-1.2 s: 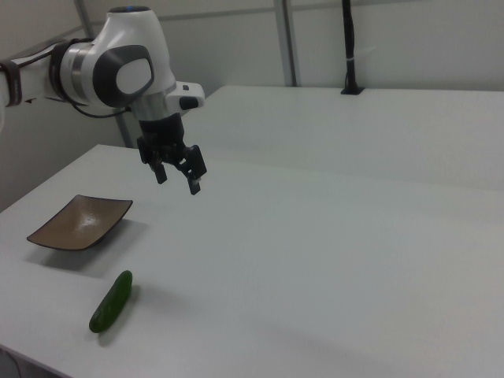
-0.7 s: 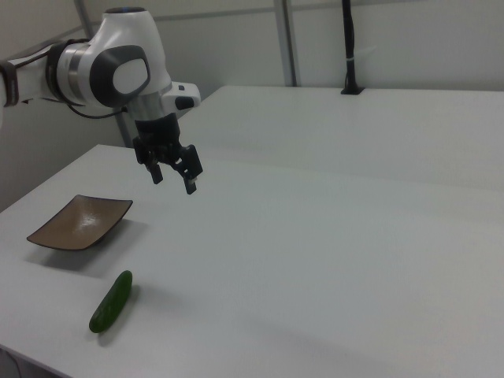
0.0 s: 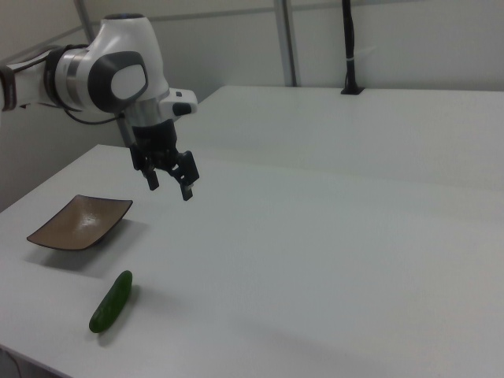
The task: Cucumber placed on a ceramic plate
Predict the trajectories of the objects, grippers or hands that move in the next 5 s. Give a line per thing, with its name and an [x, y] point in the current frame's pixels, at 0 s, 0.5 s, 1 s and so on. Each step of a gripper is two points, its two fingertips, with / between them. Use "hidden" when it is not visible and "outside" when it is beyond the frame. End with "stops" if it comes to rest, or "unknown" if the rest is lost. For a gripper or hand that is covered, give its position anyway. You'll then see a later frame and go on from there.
green cucumber: [112, 302] [112, 302] [112, 302] [112, 302] [113, 302] [116, 290] [113, 250] [108, 226] [101, 222] [95, 219] [93, 222]
gripper: [188, 199]/[157, 190] [159, 236]/[127, 228] [135, 283]/[101, 279] [134, 300]/[99, 296] [134, 310]/[110, 308] [132, 299]/[118, 298] [138, 254]/[125, 251] [112, 229]/[100, 226] [109, 225]/[99, 221] [104, 224]/[92, 221] [110, 217]/[87, 209]

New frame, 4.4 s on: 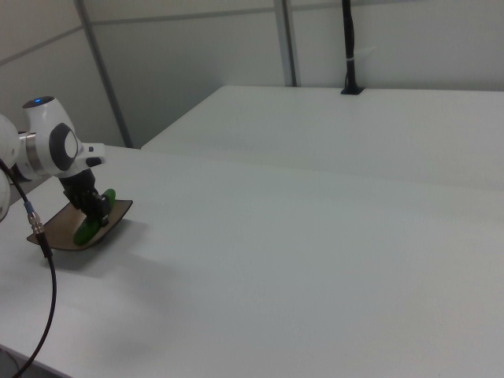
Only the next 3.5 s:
green cucumber: [95, 218] [93, 221] [91, 224] stops
gripper: [106, 225]/[96, 221] [109, 220]/[86, 213] [115, 211]/[92, 205] [156, 196]/[131, 191] [194, 191]/[168, 182] [208, 189]/[182, 175] [204, 196]/[177, 183] [204, 199]/[175, 187]

